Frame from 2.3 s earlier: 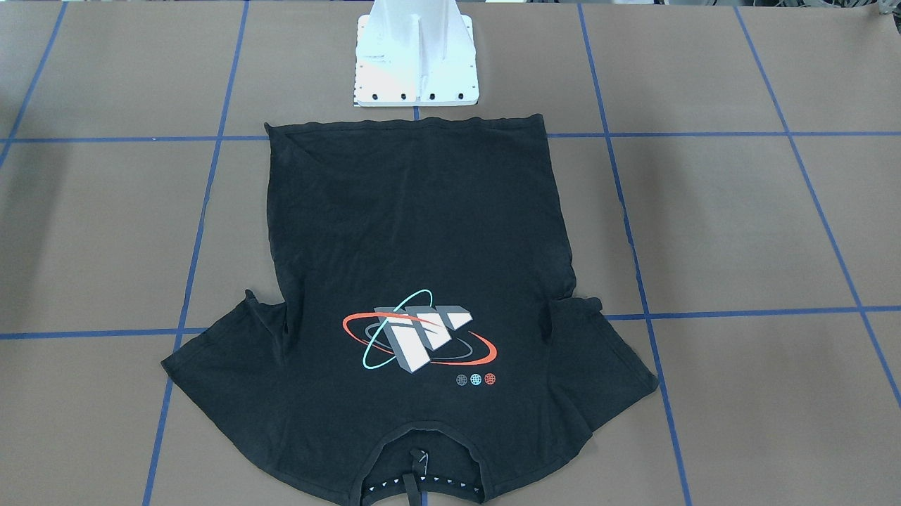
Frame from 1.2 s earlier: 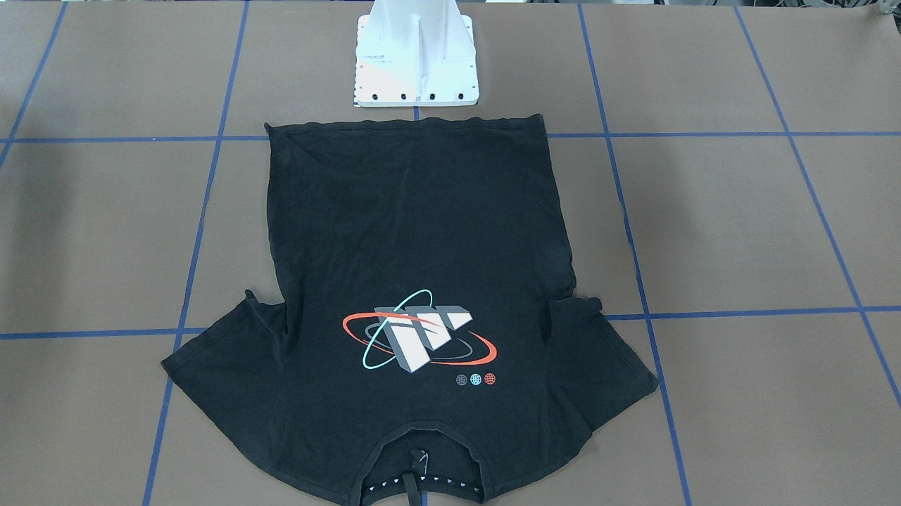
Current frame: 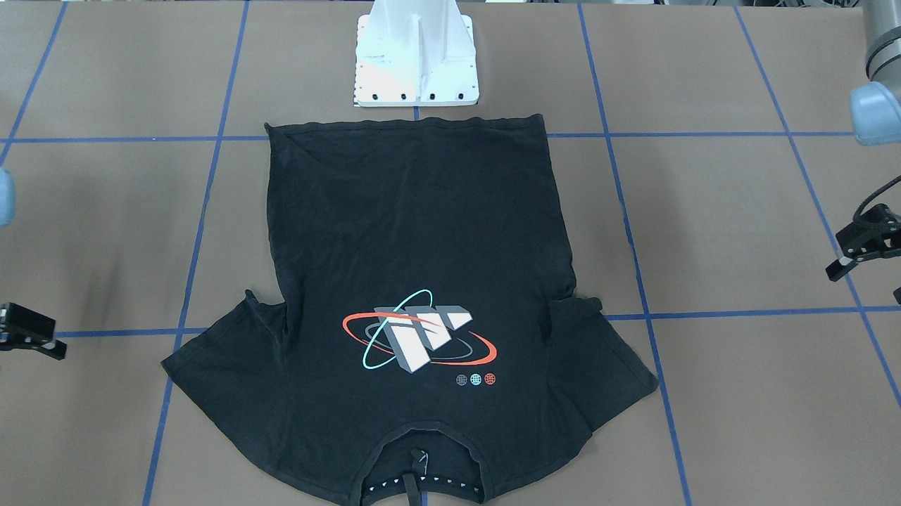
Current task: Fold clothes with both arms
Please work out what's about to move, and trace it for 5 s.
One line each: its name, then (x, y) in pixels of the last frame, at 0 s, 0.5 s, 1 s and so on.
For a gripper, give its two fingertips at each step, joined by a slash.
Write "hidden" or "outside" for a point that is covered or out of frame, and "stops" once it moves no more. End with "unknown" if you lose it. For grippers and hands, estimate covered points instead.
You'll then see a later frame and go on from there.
robot's left gripper: (894, 299)/(831, 277) (875, 310)/(816, 288) (861, 311)/(805, 291) stops
robot's right gripper: (63, 353)/(2, 373) (143, 358)/(83, 380) (187, 361)/(134, 383) (194, 359)/(145, 378) (199, 355)/(157, 371) (191, 360)/(171, 368) (186, 365)/(185, 365) (194, 362)/(194, 362) (291, 364)/(290, 364) (374, 395)/(374, 396) (388, 400)/(381, 402)

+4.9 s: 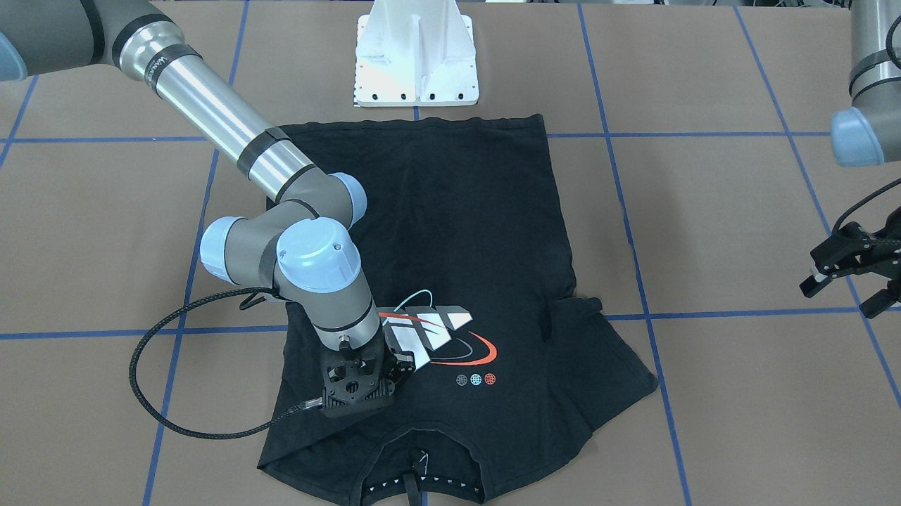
robot's left gripper: (860, 313)/(804, 293) (805, 325)/(751, 307) (718, 366)/(668, 356) (689, 387)/(645, 381) (671, 388)/(637, 384) (665, 387)/(639, 384) (661, 386)/(638, 383) (654, 385)/(640, 383) (647, 384)/(646, 384) (629, 371)/(628, 371) (538, 353)/(537, 353)
robot's right gripper: (385, 400)/(383, 401) (398, 385)/(360, 393) (380, 335)/(325, 347) (354, 303)/(299, 316) (333, 287)/(279, 300) (329, 286)/(276, 299) (327, 287)/(274, 300) (326, 288)/(273, 300) (324, 289)/(271, 301) (322, 290)/(269, 302) (302, 289)/(250, 301)

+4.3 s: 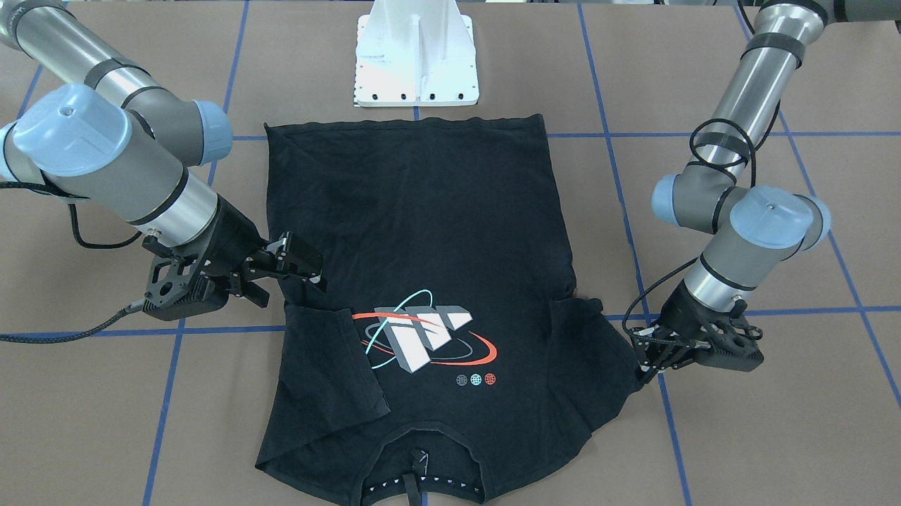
robot's left gripper: (640, 379)/(639, 379) (573, 352)/(572, 352) (498, 380)/(497, 380) (481, 382)/(480, 382) (486, 372)/(458, 375) (526, 295)/(482, 291) (564, 215)/(528, 211) (592, 177)/(562, 168) (596, 163)/(567, 151) (600, 159)/(572, 148) (603, 158)/(575, 147)
robot's right gripper: (323, 289)/(270, 301) (311, 291)/(259, 302) (292, 284)/(240, 296) (288, 284)/(237, 295) (286, 284)/(235, 295) (279, 256)/(232, 266) (253, 203)/(211, 210) (264, 153)/(224, 161) (290, 127)/(252, 135) (297, 120)/(259, 127) (295, 121)/(264, 127)

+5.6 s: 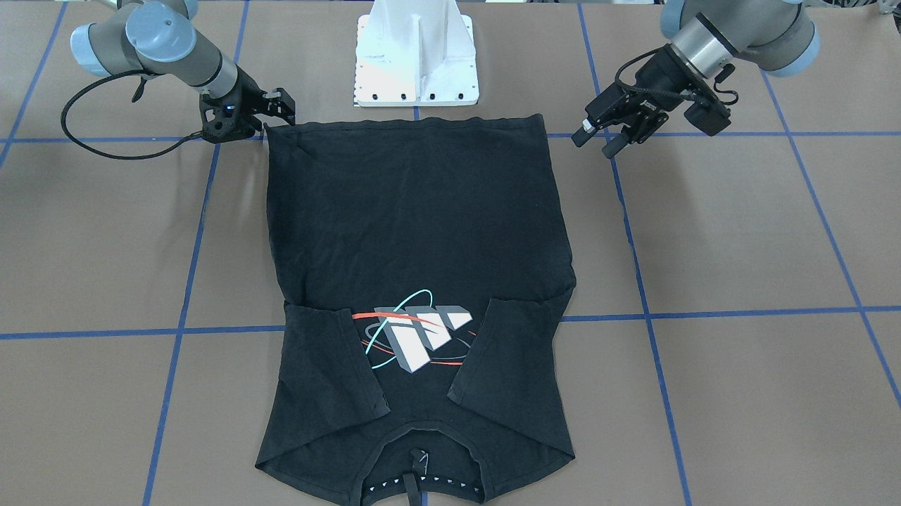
robot's left gripper: (603, 157)/(574, 145) (602, 156)/(574, 144) (603, 154)/(575, 143) (588, 135)/(560, 127) (557, 111)/(530, 108) (555, 113)/(528, 113) (554, 118)/(528, 120) (544, 122)/(518, 124) stops
robot's right gripper: (293, 122)/(263, 128) (291, 124)/(264, 129) (280, 127)/(279, 127) (281, 122)/(280, 122) (280, 111)/(279, 111) (279, 105)/(278, 106) stops

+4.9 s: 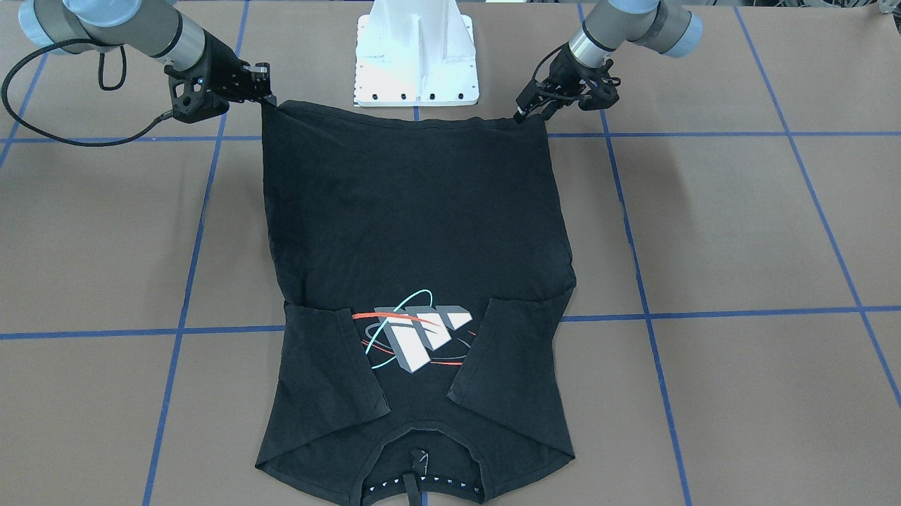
black printed T-shirt: (417, 304) (417, 303) (417, 303) (418, 289) (419, 243) (419, 208) (422, 210) (423, 234) (425, 269) (427, 276) (428, 280)
robot's left gripper: (541, 119)/(515, 122) (535, 120)/(517, 122) (525, 121)/(524, 121) (532, 96)/(531, 96) (527, 42)/(526, 42) (524, 5)/(523, 5) (532, 25)/(531, 25) (538, 88)/(537, 88) (579, 151)/(578, 151) (585, 219)/(584, 219) (585, 258)/(584, 258)
robot's right gripper: (275, 104)/(274, 104) (273, 104)/(272, 104) (274, 104)/(273, 104) (269, 100)/(268, 100) (253, 70)/(251, 70) (238, 37)/(237, 37) (244, 60)/(243, 61) (243, 114)/(242, 115) (244, 185)/(243, 185) (257, 246)/(256, 246) (263, 291)/(262, 291)

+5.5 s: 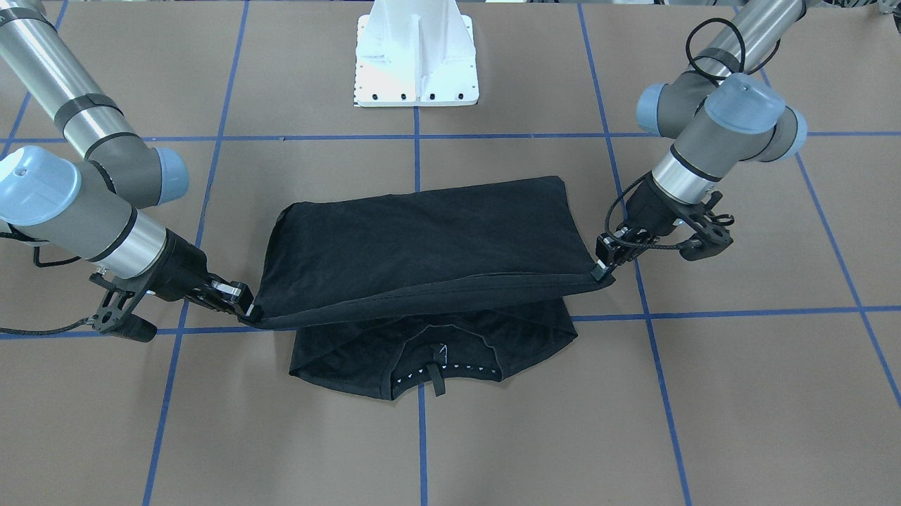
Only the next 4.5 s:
robot's left gripper: (596, 278)/(595, 278) (606, 301)/(605, 302) (610, 309)/(609, 309) (608, 310)/(607, 310) (606, 310)/(604, 311) (628, 300)/(596, 309) (633, 295)/(599, 302) (628, 276)/(592, 279) stops
robot's right gripper: (260, 318)/(259, 318) (260, 326)/(259, 326) (256, 339)/(255, 339) (260, 354)/(258, 353) (263, 357)/(260, 356) (279, 349)/(244, 343) (303, 290)/(266, 285) (310, 229)/(276, 225) (315, 216)/(282, 212) (313, 214)/(305, 214)

